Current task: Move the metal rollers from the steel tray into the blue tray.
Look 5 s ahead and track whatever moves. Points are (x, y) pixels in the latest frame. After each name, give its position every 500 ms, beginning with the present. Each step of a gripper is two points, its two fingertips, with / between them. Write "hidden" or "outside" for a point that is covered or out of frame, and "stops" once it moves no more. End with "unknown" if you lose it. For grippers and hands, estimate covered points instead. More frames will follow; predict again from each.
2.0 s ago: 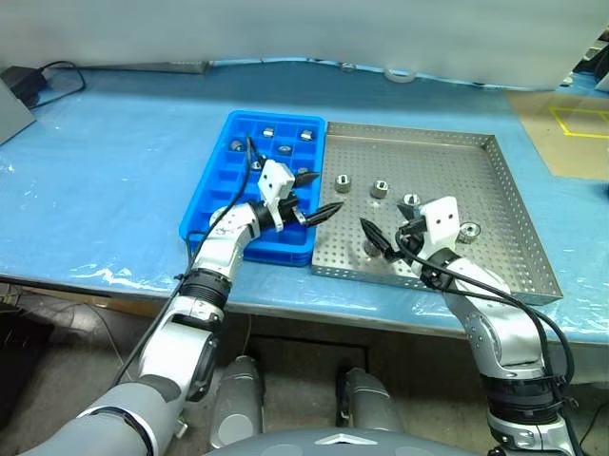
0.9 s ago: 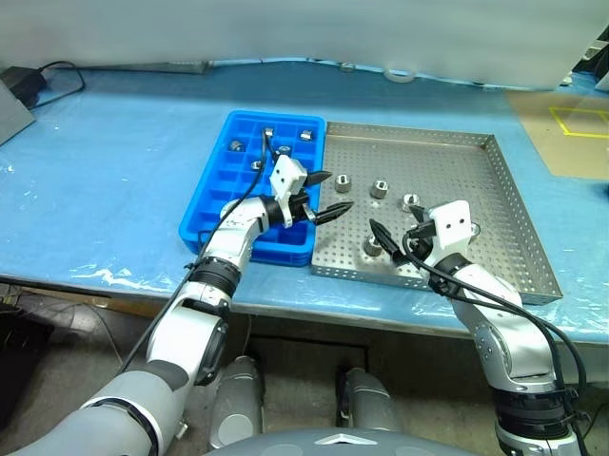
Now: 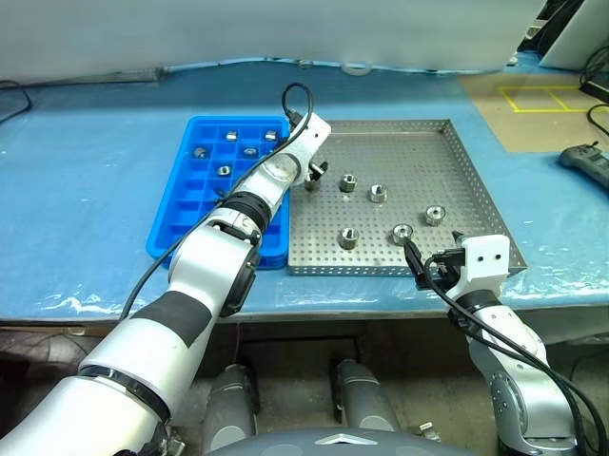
metal roller: (348, 182) (348, 182) (348, 182) (332, 180) (333, 153) (304, 110) (264, 134) (297, 157) (309, 172) (302, 166) (310, 164)
metal roller: (378, 194) (378, 194) (378, 194) (361, 189) (346, 185) (370, 189) (424, 203) (425, 204) (420, 203) stops
metal roller: (348, 238) (348, 238) (348, 238) (335, 235) (324, 233) (343, 235) hidden (383, 247) (379, 246) (378, 246) hidden
metal roller: (402, 234) (402, 234) (402, 234) (387, 228) (374, 222) (396, 228) (445, 249) (447, 250) (440, 248) hidden (440, 248)
metal roller: (435, 216) (435, 216) (435, 216) (417, 207) (402, 200) (426, 207) (481, 235) (483, 237) (478, 235) stops
left gripper: (303, 171)/(322, 175) (303, 175)/(318, 182) (304, 180)/(317, 191) (298, 180)/(307, 191) (324, 151)/(327, 159) (296, 113)/(301, 119) (255, 137)/(260, 143) (287, 155)/(292, 162) (299, 170)/(303, 178) (291, 161)/(296, 169) (297, 161)/(301, 167)
right gripper: (405, 238)/(453, 231) (405, 236)/(453, 229) (405, 232)/(454, 227) (410, 230)/(461, 228) (395, 226)/(444, 221) (366, 214)/(410, 202) (329, 205)/(365, 189) (304, 156)/(309, 155) (311, 162)/(314, 154) (304, 164)/(308, 159) (301, 167)/(307, 162)

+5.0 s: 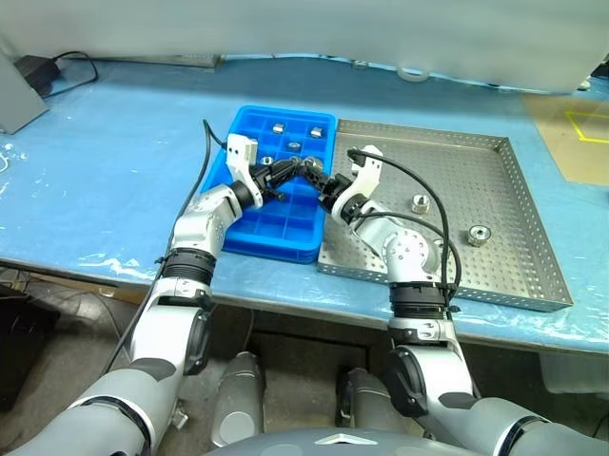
metal roller: hidden hidden hidden hidden (235, 174) (246, 170) (261, 168) (241, 173) (222, 179) (214, 183) (212, 184)
metal roller: (310, 164) (363, 116) (334, 119) (328, 124) (272, 163) (228, 188) hidden (232, 214) hidden (199, 230) (196, 232)
metal roller: (420, 203) hidden (425, 205) (425, 205) (420, 203) (432, 208) (445, 214) (436, 210) hidden (397, 199) (394, 197)
metal roller: hidden (376, 244) (383, 247) (383, 247) hidden hidden (403, 251) hidden (370, 243) (363, 241) (337, 198)
metal roller: (440, 248) hidden (446, 251) (446, 251) (441, 249) (450, 256) (462, 261) (443, 253) (424, 245) (418, 241) (415, 239)
metal roller: (478, 235) (471, 233) (483, 238) (483, 238) (478, 236) (490, 244) (502, 252) (483, 240) (465, 228) (458, 224) hidden
left gripper: (297, 161)/(301, 167) (199, 129)/(207, 134) (226, 142)/(234, 147) (234, 155)/(256, 162) (176, 124)/(204, 122) (148, 146)/(178, 143) (167, 148)/(195, 145) (277, 135)/(298, 144) (359, 182)/(372, 205) (367, 221)/(376, 244) (340, 191)/(349, 207)
right gripper: (301, 167)/(307, 162) (355, 119)/(364, 115) (326, 123)/(335, 118) (321, 130)/(329, 124) (265, 170)/(274, 163) (221, 194)/(233, 186) (225, 210)/(243, 196) (314, 169)/(334, 167) (388, 194)/(410, 196) (424, 211)/(449, 214) (405, 201)/(429, 203)

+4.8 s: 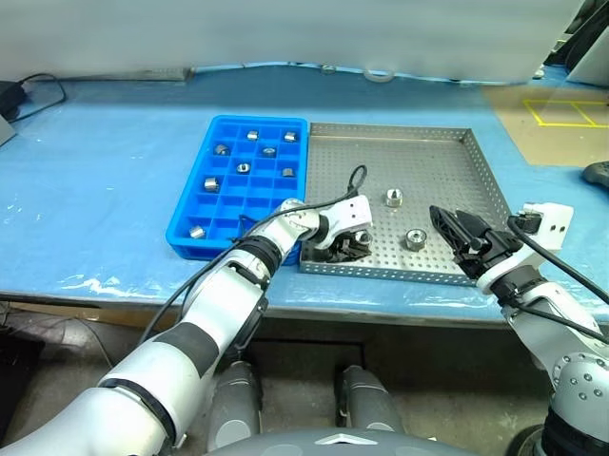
metal roller: (211, 184) (212, 182) hidden hidden (226, 177) (225, 178) (226, 179) (239, 176) (243, 174) hidden (207, 183)
metal roller: (196, 232) hidden hidden hidden hidden hidden (211, 225) (222, 221) (225, 218) hidden (193, 231)
metal roller: (394, 198) (395, 197) (408, 201) hidden hidden hidden (358, 142) (317, 158) (294, 171) (295, 179) hidden
metal roller: (362, 238) (300, 138) (260, 173) hidden hidden hidden (244, 203) (255, 200) (259, 199) (260, 199) (233, 206)
metal roller: (415, 239) hidden hidden hidden (428, 247) (426, 247) hidden (449, 253) (448, 253) hidden (414, 237)
metal roller: hidden hidden (473, 234) hidden hidden hidden (472, 233) (484, 240) (487, 241) (487, 241) (456, 225)
left gripper: (364, 231)/(371, 252) (303, 132)/(316, 139) (260, 167)/(274, 175) (273, 164)/(292, 178) (323, 136)/(348, 159) (338, 128)/(365, 152) (281, 109)/(312, 122) (229, 117)/(264, 124) (220, 125)/(256, 131) (263, 120)/(296, 130) (339, 143)/(365, 165)
right gripper: (430, 206)/(457, 210) (368, 194)/(387, 192) (349, 201)/(366, 198) (360, 201)/(374, 196) (391, 196)/(401, 188) (395, 194)/(406, 187) (356, 155)/(372, 154) (302, 157)/(319, 151) (279, 172)/(295, 156) (331, 160)/(348, 151) (415, 177)/(441, 174)

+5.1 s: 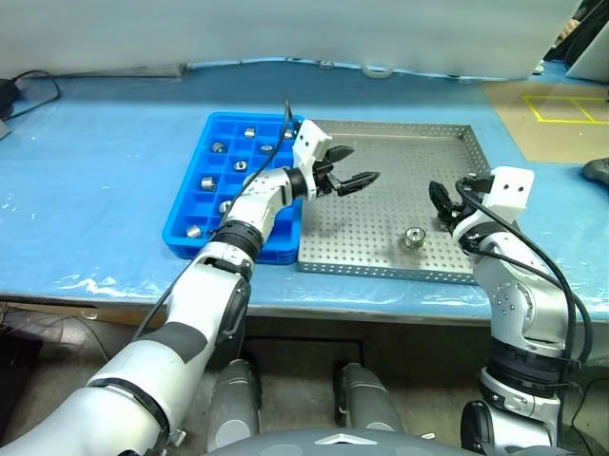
metal roller: (207, 183) (208, 183) (209, 183) hidden (249, 173) (242, 174) (221, 181) (218, 182) (216, 182) (226, 179) hidden
metal roller: (193, 231) (194, 231) (195, 231) hidden (231, 218) (225, 219) (205, 227) (202, 230) hidden (212, 225) (219, 222)
metal roller: hidden hidden hidden (274, 184) (295, 182) (295, 181) hidden hidden hidden (282, 184) (289, 183)
metal roller: (226, 207) (227, 208) (228, 208) (236, 207) (259, 201) (258, 200) hidden hidden hidden (245, 204) (252, 202)
metal roller: (414, 237) (415, 238) (416, 238) hidden (453, 256) hidden (422, 240) (422, 243) (421, 231) (354, 162) (328, 171)
metal roller: (448, 220) (449, 219) (450, 218) (340, 183) (292, 200) (278, 222) hidden hidden (255, 230) (263, 228) (271, 227)
left gripper: (355, 149)/(380, 174) (353, 153)/(377, 178) (351, 157)/(375, 182) (266, 110)/(299, 120) (194, 96)/(230, 100) (260, 97)/(291, 109) (351, 149)/(366, 182) (368, 163)/(382, 201) (335, 141)/(359, 167) (243, 115)/(275, 126) (230, 124)/(264, 132)
right gripper: (432, 181)/(461, 180) (434, 198)/(458, 196) (435, 215)/(456, 211) (328, 187)/(347, 177) (284, 209)/(302, 193) (299, 201)/(318, 184) (380, 233)/(408, 218) (411, 236)/(433, 233) (409, 228)/(429, 225) (338, 160)/(360, 155) (313, 172)/(334, 163)

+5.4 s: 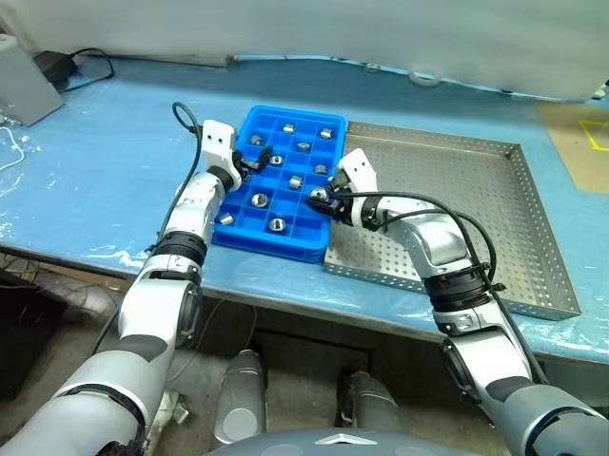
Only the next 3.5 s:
metal roller: (226, 219) (216, 223) (206, 228) stops
metal roller: (296, 181) (285, 183) (275, 185) (271, 185) (272, 186) hidden (274, 186) hidden
metal roller: (259, 199) (249, 203) (239, 206) (235, 207) (236, 207) hidden hidden hidden
metal roller: (277, 225) hidden hidden hidden hidden (259, 233) stops
left gripper: (238, 138)/(271, 146) (275, 156)/(304, 173) (321, 180)/(344, 206) (344, 187)/(365, 217) (348, 185)/(370, 216) (339, 177)/(359, 208) (334, 172)/(355, 202) (331, 165)/(352, 196)
right gripper: (304, 200)/(325, 187) (339, 209)/(366, 199) (384, 215)/(421, 209) (402, 222)/(445, 212) (402, 205)/(446, 193) (394, 201)/(437, 188) (379, 210)/(418, 196) (361, 219)/(398, 205)

